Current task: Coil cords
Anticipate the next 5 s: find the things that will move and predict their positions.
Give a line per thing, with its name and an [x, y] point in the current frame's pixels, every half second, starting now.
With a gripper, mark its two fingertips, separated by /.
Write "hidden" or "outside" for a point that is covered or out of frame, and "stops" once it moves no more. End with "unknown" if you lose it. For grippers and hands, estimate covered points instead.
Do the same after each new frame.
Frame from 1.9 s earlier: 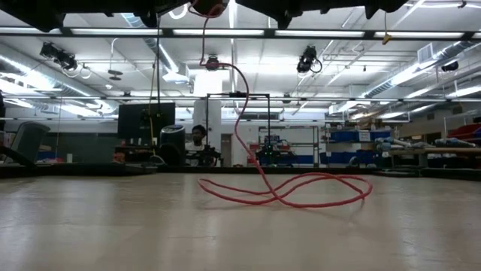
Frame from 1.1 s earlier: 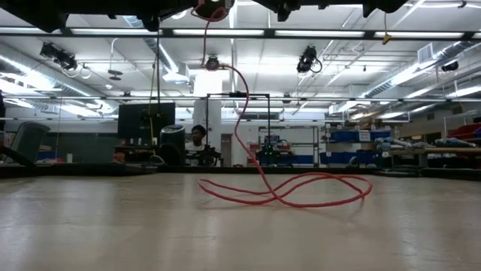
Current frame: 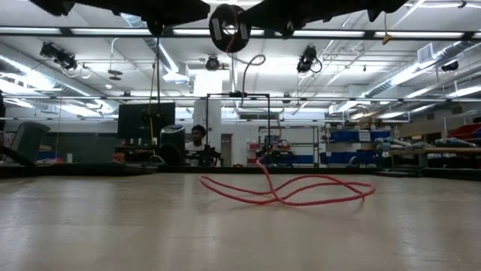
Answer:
black spool: [230, 29] [229, 36] [228, 44] [228, 52] [228, 49] [229, 46] [231, 43] [231, 43] [227, 55] [230, 39] [226, 38]
robot's left gripper: [207, 16]/[210, 11] [217, 29]/[220, 22] [228, 36]/[230, 34] [222, 44]/[222, 44] [221, 40]/[221, 40] [223, 38]/[223, 38] [224, 36]/[224, 36] [225, 34]/[225, 34] [221, 47]/[221, 47] [218, 42]/[218, 42] [226, 23]/[226, 23]
robot's right gripper: [240, 21]/[240, 21] [242, 29]/[242, 29] [242, 26]/[242, 26] [254, 28]/[254, 30] [244, 44]/[244, 45] [244, 72]/[245, 74] [247, 82]/[248, 83] [243, 74]/[244, 75] [253, 70]/[253, 71] [232, 23]/[232, 23] [274, 109]/[274, 109]

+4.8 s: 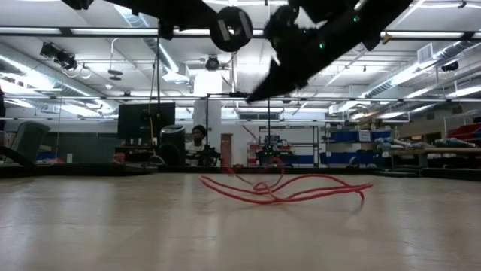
red cord: [274, 170] [279, 168] [277, 148] [274, 154] [277, 169] [283, 163] [291, 149] [291, 152] [285, 167] [281, 166] [278, 166]
black spool: [232, 29] [219, 52] [212, 57] [211, 54] [218, 32] [204, 58] [199, 66] [208, 39] [219, 6] [213, 10] [206, 12]
robot's left gripper: [224, 20]/[224, 20] [214, 42]/[214, 42] [210, 45]/[210, 45] [203, 49]/[203, 49] [212, 13]/[212, 13] [200, 54]/[200, 54] [193, 58]/[193, 58] [204, 28]/[204, 28] outside outside outside
robot's right gripper: [251, 104]/[251, 104] [284, 74]/[284, 74] outside outside [258, 123]/[258, 123] [298, 65]/[298, 65] outside outside [292, 108]/[293, 113] outside [235, 2]/[236, 6]

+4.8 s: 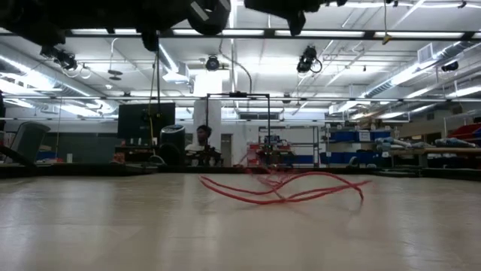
black spool: [209, 12] [203, 11] [196, 11] [191, 21] [191, 33] [192, 7] [196, 43] [202, 41] [201, 20] [199, 6] [199, 21]
robot's left gripper: [201, 6]/[201, 6] outside [187, 4]/[187, 4] [183, 9]/[183, 9] [188, 46]/[188, 46] [181, 3]/[181, 3] [189, 42]/[190, 42] [200, 31]/[200, 31] [201, 22]/[201, 22] outside [196, 10]/[196, 10]
robot's right gripper: outside/[245, 5] [231, 15]/[232, 19] [224, 31]/[225, 36] [220, 11]/[221, 16] [227, 41]/[227, 45] [229, 37]/[228, 43] [226, 36]/[227, 40] [226, 30]/[226, 33] [227, 26]/[227, 31] [225, 10]/[225, 16] [225, 16]/[226, 21]

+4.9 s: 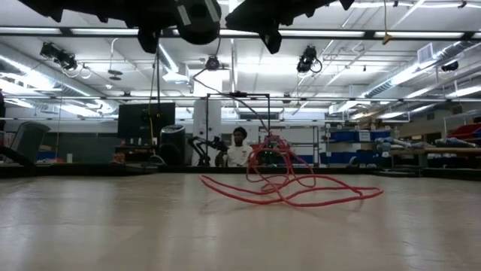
black spool: [199, 20] [199, 26] [191, 43] [193, 32] [196, 5] [194, 0] [196, 0] [195, 0] [191, 4] hidden hidden
robot's left gripper: [195, 14]/[195, 14] [195, 19]/[195, 19] [179, 52]/[179, 52] [194, 17]/[194, 17] outside outside outside outside outside outside outside
robot's right gripper: [227, 21]/[228, 25] [222, 5]/[222, 10] [228, 27]/[228, 32] [226, 44]/[227, 46] [225, 38]/[226, 39] [235, 40]/[235, 43] [233, 22]/[235, 29] [230, 17]/[232, 25] [225, 41]/[228, 50] [222, 41]/[225, 50] [217, 37]/[221, 45]

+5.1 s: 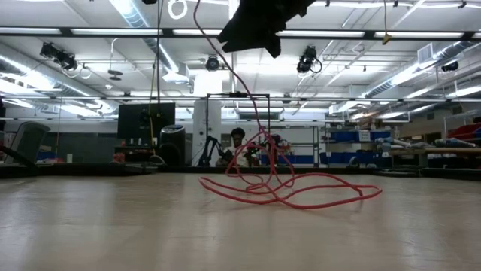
red cord: [271, 163] [271, 163] [271, 163] [271, 163] [270, 163] [270, 163] [270, 164] [270, 164] [265, 160] [258, 160] [266, 166]
black spool: hidden hidden hidden hidden hidden hidden hidden [182, 10] [181, 29] [194, 29] [210, 27]
robot's left gripper: outside outside outside outside outside outside outside outside [176, 26]/[176, 26] [195, 23]/[195, 23] [211, 27]/[211, 27]
robot's right gripper: [221, 39]/[225, 48] [227, 20]/[231, 30] [221, 59]/[225, 67] [209, 24]/[211, 36] [203, 1]/[205, 13] outside/[205, 10] [205, 14]/[206, 16] [215, 31]/[215, 32] outside outside outside

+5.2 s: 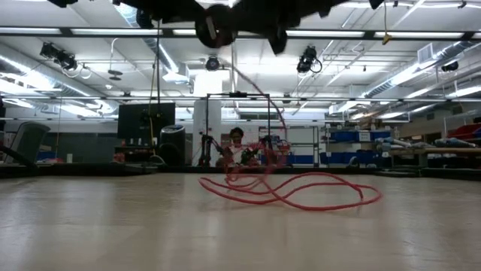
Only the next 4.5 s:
red cord: [270, 168] [280, 172] [277, 168] [257, 153] [248, 157] [252, 165] [254, 169] [252, 168] stops
black spool: [216, 26] [209, 2] [194, 17] [187, 44] [194, 40] [200, 23] [201, 9] [195, 3] [191, 0] [192, 0]
robot's left gripper: [209, 15]/[209, 15] outside outside [183, 28]/[183, 28] [189, 26]/[189, 26] [195, 17]/[195, 17] outside outside outside outside
robot's right gripper: [217, 30]/[217, 30] [256, 101]/[256, 101] [252, 56]/[252, 56] outside outside [181, 19]/[181, 21] [258, 43]/[258, 59] [293, 18]/[292, 34] outside outside

